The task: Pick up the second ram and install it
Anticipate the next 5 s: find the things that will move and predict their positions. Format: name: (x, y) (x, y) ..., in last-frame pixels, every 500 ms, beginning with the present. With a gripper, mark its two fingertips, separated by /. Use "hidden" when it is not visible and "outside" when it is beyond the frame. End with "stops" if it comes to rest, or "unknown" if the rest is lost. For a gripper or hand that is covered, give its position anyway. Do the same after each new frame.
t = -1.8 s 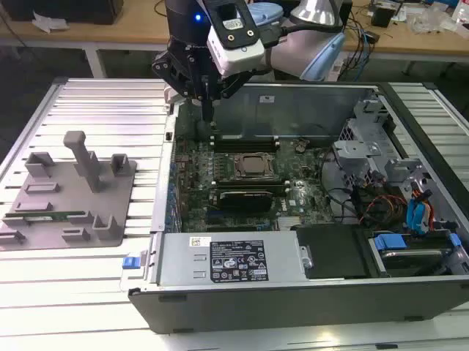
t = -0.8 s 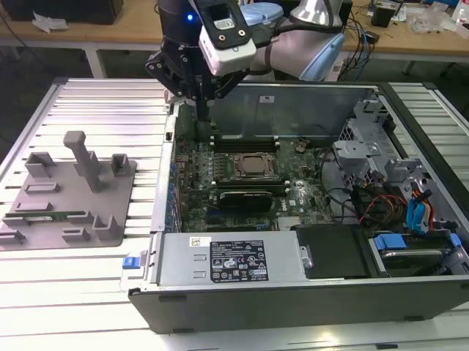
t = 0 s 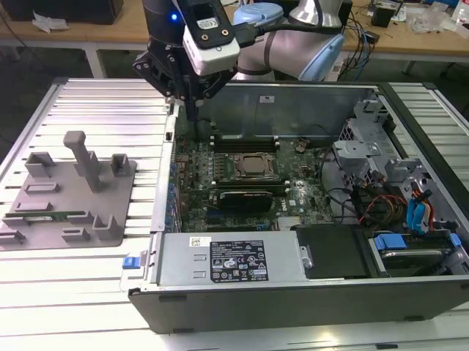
gripper: (190, 130)/(190, 130) (185, 130)/(185, 130) (176, 130)/(176, 130) (169, 130)/(169, 130) (161, 130)/(161, 130) (153, 130)/(153, 130) (146, 130)/(146, 130) (140, 130)/(140, 130) (130, 131)/(130, 131) (121, 131)/(121, 131) (112, 131)/(112, 131)

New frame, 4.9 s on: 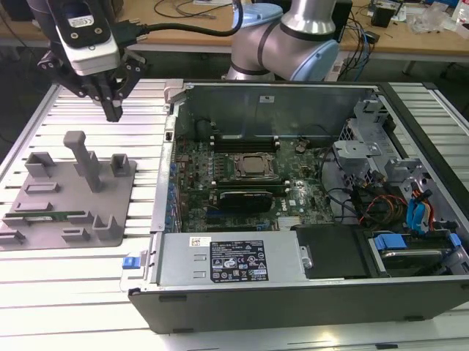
gripper: (113, 131)/(113, 131) (106, 131)/(106, 131) (98, 132)/(98, 132) (89, 132)/(89, 132) (82, 133)/(82, 133) (76, 134)/(76, 134) (72, 136)/(72, 136) (67, 139)/(67, 139) (58, 142)/(58, 142) (52, 144)/(52, 144) (44, 146)/(44, 146)

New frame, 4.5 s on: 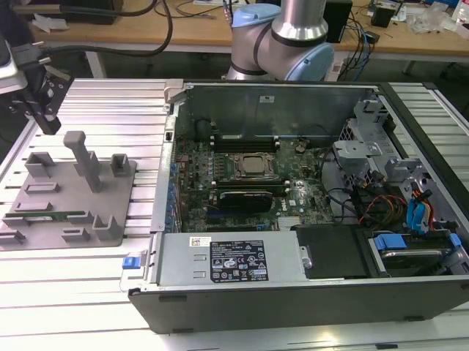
gripper: (52, 144)/(52, 144) (44, 146)/(44, 146) (39, 148)/(39, 148) (32, 153)/(32, 153) (30, 158)/(30, 158) (27, 163)/(27, 163) (25, 167)/(25, 167) (25, 171)/(25, 171) stops

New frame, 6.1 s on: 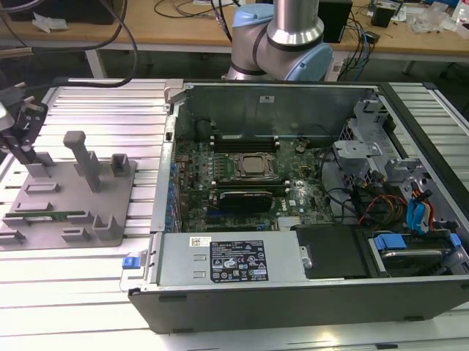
gripper: (25, 174)/(25, 174) (25, 174)/(25, 174) (24, 175)/(24, 175) (24, 176)/(24, 176) (23, 177)/(23, 177) (23, 178)/(23, 178) (22, 180)/(22, 180) (22, 181)/(22, 181) (22, 182)/(22, 182) (22, 183)/(22, 183) (21, 190)/(21, 190)

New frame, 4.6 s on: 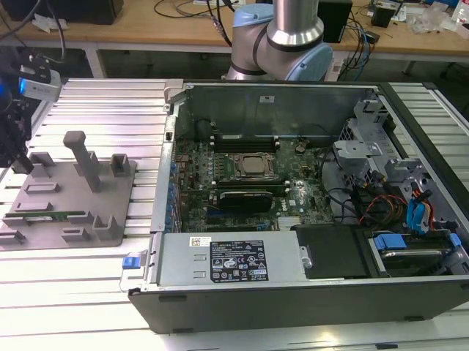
gripper: (22, 184)/(22, 184) (22, 191)/(22, 191) (23, 195)/(23, 195) (25, 199)/(25, 199) (28, 203)/(28, 203) (30, 207)/(30, 207) (33, 211)/(33, 211) (34, 214)/(34, 214) (33, 217)/(33, 217) (32, 220)/(32, 220) (31, 222)/(31, 222)

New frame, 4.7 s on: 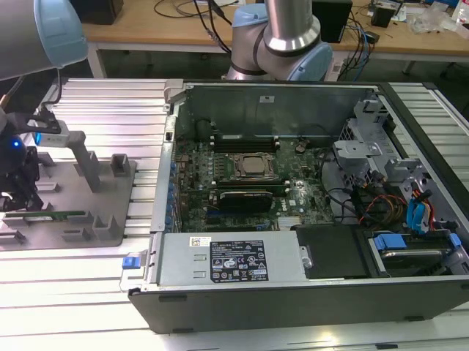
gripper: (32, 221)/(32, 221) (31, 222)/(31, 222) (32, 220)/(30, 224) (33, 217)/(29, 229) (35, 221)/(31, 233) (35, 221)/(31, 233) (34, 223)/(32, 231) (34, 224)/(32, 231) (33, 227)/(33, 227) stops

